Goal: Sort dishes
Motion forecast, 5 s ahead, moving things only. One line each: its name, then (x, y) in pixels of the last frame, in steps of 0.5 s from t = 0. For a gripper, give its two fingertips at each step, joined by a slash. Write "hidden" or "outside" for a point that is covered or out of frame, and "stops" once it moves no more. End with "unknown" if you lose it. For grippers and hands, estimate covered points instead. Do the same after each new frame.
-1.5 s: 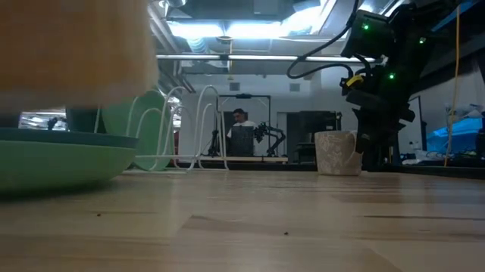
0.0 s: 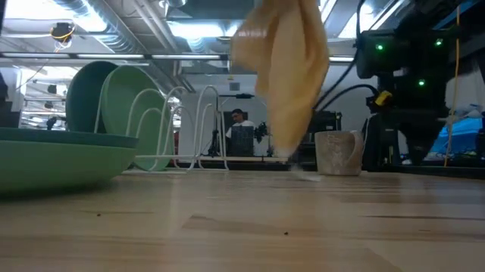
yellow checked cloth: (285, 66) (286, 93) (287, 119) (286, 141) (282, 150) stops
dark teal plate: (23, 150) (23, 150) (23, 150) (23, 150) (23, 150) (23, 150) (20, 149) (41, 141) (71, 130) (105, 118) (123, 115)
light green plate: (21, 165) (21, 165) (21, 165) (21, 165) (21, 165) (21, 165) (18, 165) (27, 165) (34, 166) (39, 166) (43, 167)
robot's left gripper: outside (295, 82)/(295, 82) (260, 118)/(260, 119) (239, 97)/(237, 96) (160, 92)/(151, 88) (135, 134)/(123, 133) (115, 150)/(102, 150) (113, 140)/(112, 140) (144, 112)/(144, 112) (178, 84)/(178, 84) (186, 73)/(186, 73)
robot's right gripper: (414, 166)/(419, 160) (453, 163)/(455, 154) (450, 162)/(452, 153) (449, 162)/(451, 153) (445, 163)/(448, 154) (436, 163)/(438, 155) (434, 164)/(436, 156) (434, 164)/(436, 156) (431, 164)/(433, 156) (415, 166)/(415, 165) (372, 148)/(374, 156)

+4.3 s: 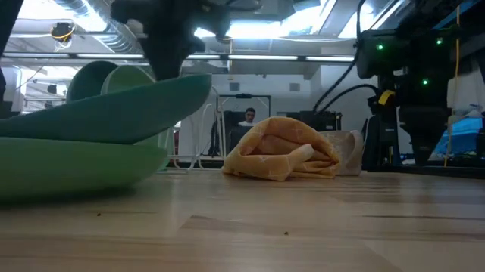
dark teal plate: (99, 119) (116, 116) (133, 114) (150, 111) (139, 100) (128, 90) (117, 79) (121, 83) (124, 86) (120, 89) (99, 94)
light green plate: (38, 166) (41, 166) (45, 167) (48, 167) (51, 167) (54, 167) (57, 168) (57, 168) (57, 168) (58, 168) (61, 168)
robot's left gripper: (166, 94)/(166, 94) (186, 74)/(186, 74) (186, 73)/(186, 73) (187, 73)/(187, 73) (188, 73)/(188, 73) (188, 73)/(188, 73) (182, 70)/(182, 70) (186, 71)/(182, 70) (181, 71)/(179, 70) (179, 70)/(179, 70) (167, 71)/(167, 71)
robot's right gripper: (420, 166)/(421, 161) (400, 162)/(401, 164) (337, 94)/(336, 116) (289, 48)/(297, 76) (261, 50)/(270, 81) (221, 61)/(234, 89) (236, 91)/(238, 95) (237, 93)/(238, 95) (236, 91)/(237, 92) (235, 88)/(237, 92) (235, 95)/(241, 108)

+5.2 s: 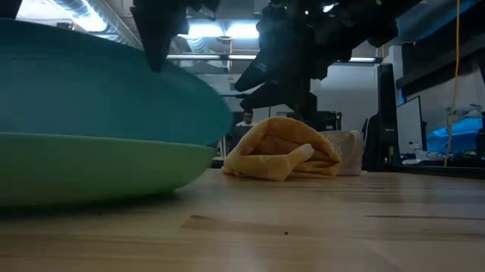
yellow checked cloth: (282, 150) (282, 150) (282, 150) (282, 150) (283, 150) (283, 150) (286, 151) (295, 151) (303, 151) stops
dark teal plate: (87, 97) (127, 62) (167, 28) (199, 4) (202, 26) (204, 47) (208, 59) (211, 61) stops
light green plate: (63, 168) (65, 168) (67, 168) (68, 168) (68, 168) (68, 168) (68, 168) (61, 169) (49, 169) stops
white wire dish rack: (159, 132) (159, 132) (159, 132) (159, 132) (159, 130) (160, 129) (160, 127) (158, 125) (155, 123) stops
robot's left gripper: (155, 71)/(155, 71) (160, 45)/(160, 45) outside outside (164, 12)/(164, 12) (174, 11)/(174, 11) (184, 11)/(184, 11) (188, 10)/(188, 10) stops
robot's right gripper: (237, 91)/(242, 107) (254, 94)/(257, 101) (297, 69)/(298, 69) (309, 76)/(310, 73) (309, 76)/(310, 72) (309, 76)/(310, 72) (305, 80)/(305, 77) (292, 101)/(292, 95) (286, 58)/(290, 54) (272, 38)/(275, 40) (261, 47)/(265, 48)

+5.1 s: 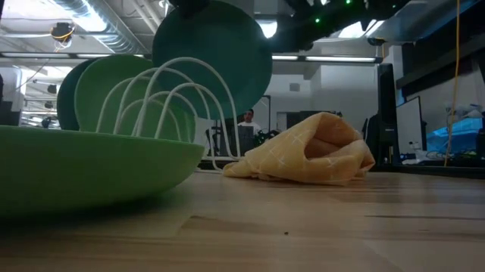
yellow checked cloth: (305, 151) (305, 151) (309, 152) (316, 152) (321, 152) (328, 153) (336, 153) stops
dark teal plate: (212, 60) (209, 60) (202, 57) (190, 52) (182, 60) (179, 87) (164, 78) (169, 97) (166, 100) stops
light green plate: (47, 169) (45, 169) (39, 169) (34, 169) (30, 169) (25, 170) stops
white wire dish rack: (154, 122) (152, 122) (149, 121) (145, 119) (144, 118) (145, 117) (147, 116) stops
dark teal plate: (102, 114) (100, 114) (99, 114) (98, 114) (97, 113) (94, 112) (91, 108) stops
light green plate: (135, 113) (133, 113) (131, 113) (129, 112) (126, 111) (123, 109) (120, 106) stops
robot's left gripper: (189, 7)/(189, 7) (189, 6)/(190, 7) outside/(192, 3) outside outside outside outside outside outside outside (15, 7)/outside
robot's right gripper: (259, 51)/(263, 52) (255, 53)/(257, 53) (248, 48)/(249, 48) (237, 50)/(237, 50) (234, 48)/(234, 48) (227, 73)/(227, 72) (217, 67)/(218, 67) (217, 69)/(218, 68) (222, 74)/(226, 73) (231, 61)/(236, 60) (225, 24)/(230, 25)

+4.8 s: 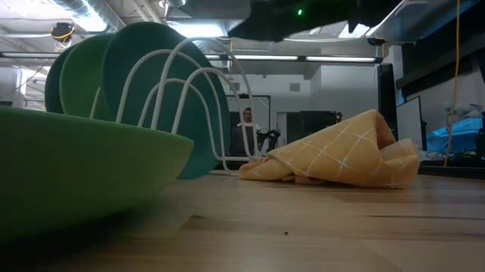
light green plate: (25, 172) (25, 172) (26, 161) (30, 136) (33, 111) (44, 76) (56, 38) (68, 0) (87, 0) (106, 0) (158, 3)
robot's left gripper: outside outside outside outside outside outside (45, 31)/(45, 31) (88, 16)/(88, 16) (76, 11)/(76, 11) (80, 12)/(80, 12) (104, 14)/(104, 14)
robot's right gripper: (228, 37)/(234, 37) (223, 19)/(228, 24) (252, 31)/(250, 46) outside/(285, 20) outside/(301, 10) (286, 2)/(284, 27) (265, 13)/(270, 35) outside/(260, 7) outside/(260, 10) outside/(263, 3) (284, 13)/(285, 40)

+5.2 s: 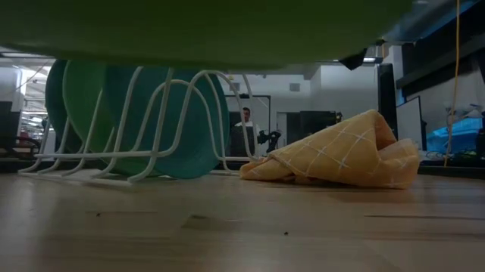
yellow checked cloth: (338, 153) (338, 153) (338, 153) (338, 153) (338, 153) (339, 153) (343, 153) (347, 153) stops
light green plate: (178, 4) (194, 61) (211, 68) (202, 50) (187, 0) (179, 5) (192, 32) (206, 59) (209, 77) (196, 83) (184, 89)
robot's left gripper: (114, 8)/(114, 8) outside outside outside outside outside outside outside outside outside outside
robot's right gripper: (280, 24)/(282, 43) (272, 45)/(273, 47) (272, 46)/(272, 46) (257, 8)/(257, 8) outside outside outside (221, 4)/(221, 2) (222, 10)/(222, 6) (218, 3)/(219, 2) outside

